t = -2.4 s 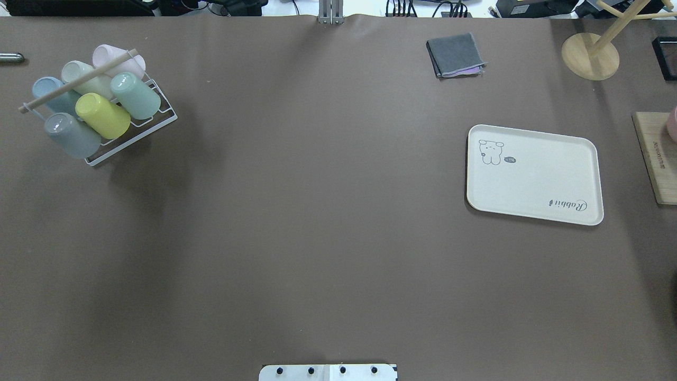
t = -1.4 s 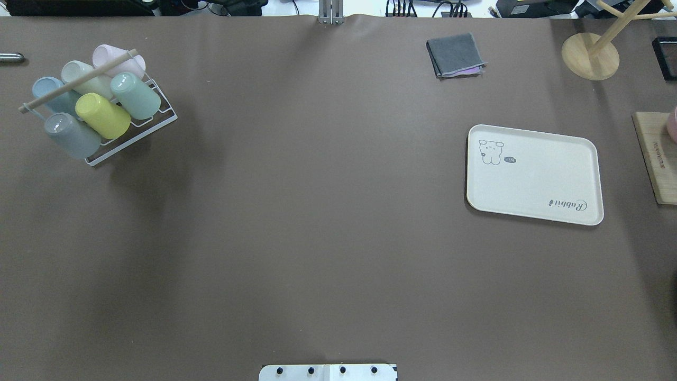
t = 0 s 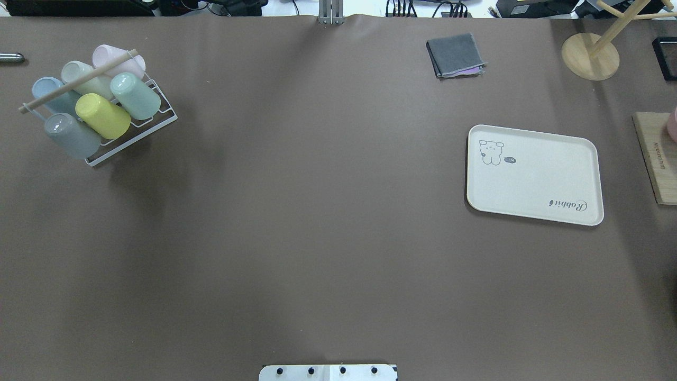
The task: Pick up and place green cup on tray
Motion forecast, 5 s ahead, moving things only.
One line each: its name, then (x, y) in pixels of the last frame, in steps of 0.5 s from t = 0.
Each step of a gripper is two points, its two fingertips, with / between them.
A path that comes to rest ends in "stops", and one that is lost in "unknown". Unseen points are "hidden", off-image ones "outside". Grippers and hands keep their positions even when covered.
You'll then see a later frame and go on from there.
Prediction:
white rabbit-print tray: (534, 175) (534, 175) (534, 175) (534, 175) (534, 175) (528, 176) (513, 175) (497, 174) (430, 179) (361, 206) (337, 214)
robot's left gripper: outside outside outside outside/(2, 11) (72, 3)/(54, 51) (107, 39)/(71, 73) (130, 61)/(89, 87) (141, 78)/(102, 100) (148, 84)/(111, 106) stops
robot's right gripper: outside (642, 152)/outside (585, 153)/(623, 156) (577, 161)/(611, 166) (580, 168)/(600, 171) (588, 174)/(590, 174) (585, 175)/(587, 176) (558, 161)/(559, 162) (489, 162)/(490, 162) (423, 190)/(424, 190) (385, 200)/(386, 200)

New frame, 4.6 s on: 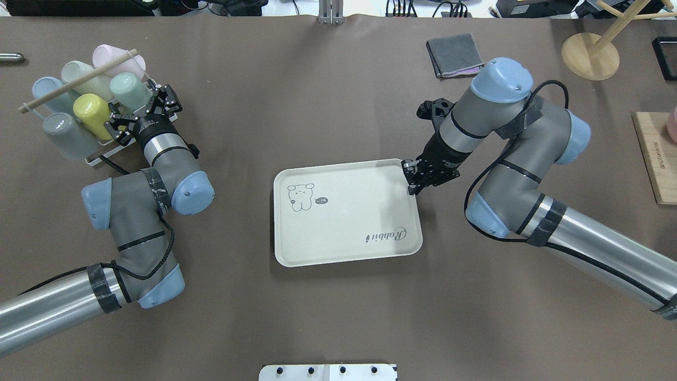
green cup: (131, 93) (131, 93) (130, 93) (130, 93) (130, 93) (132, 90) (132, 86) (126, 82) (120, 72) (117, 50) (128, 36)
white rabbit-print tray: (347, 213) (334, 214) (321, 216) stops
robot's left gripper: (149, 84)/(114, 105) (149, 84)/(114, 105) (150, 85)/(116, 105) (150, 86)/(115, 105) (151, 86)/(116, 106) (148, 86)/(122, 99) (149, 82)/(123, 95) (142, 79)/(116, 91) (140, 70)/(111, 81) (140, 51)/(108, 62) (148, 25)/(117, 39)
robot's right gripper: (412, 193)/(413, 193) (381, 201)/(382, 201) (379, 204)/(381, 205) (397, 201)/(413, 203) (490, 183)/(526, 185) (673, 200)/outside outside outside stops

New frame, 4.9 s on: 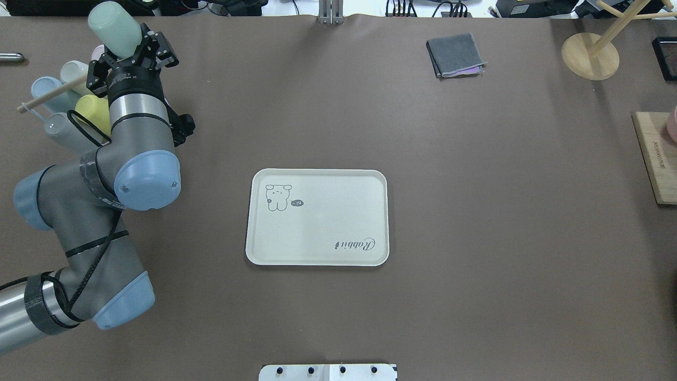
green cup: (115, 30) (173, 58) (231, 86) (277, 121) (312, 163) (319, 177) (320, 185) (321, 193) (320, 200) (311, 204) (302, 208)
robot's left gripper: (145, 29)/(112, 42) (182, 27)/(157, 45) (238, 57)/(227, 81) (295, 111)/(297, 143) (321, 154)/(331, 184) (319, 165)/(329, 193) (323, 173)/(334, 199) (322, 183)/(333, 207) (323, 188)/(334, 212) (308, 186)/(322, 221) (301, 187)/(315, 223)

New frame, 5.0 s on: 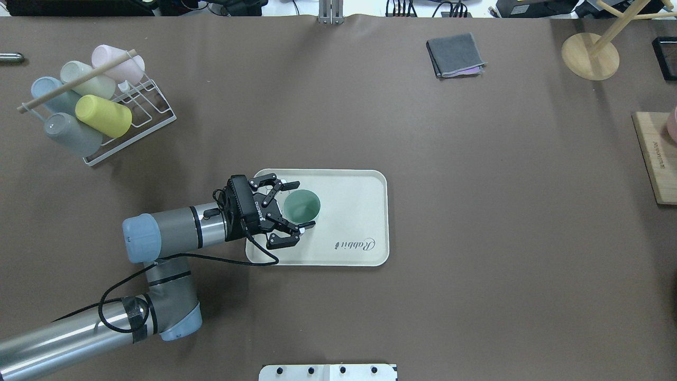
robot's left gripper: (301, 186)/(315, 223) (308, 172)/(325, 210) (268, 119)/(291, 153) (175, 70)/(208, 101) (61, 21)/(110, 51) outside/(37, 58) outside outside outside outside outside

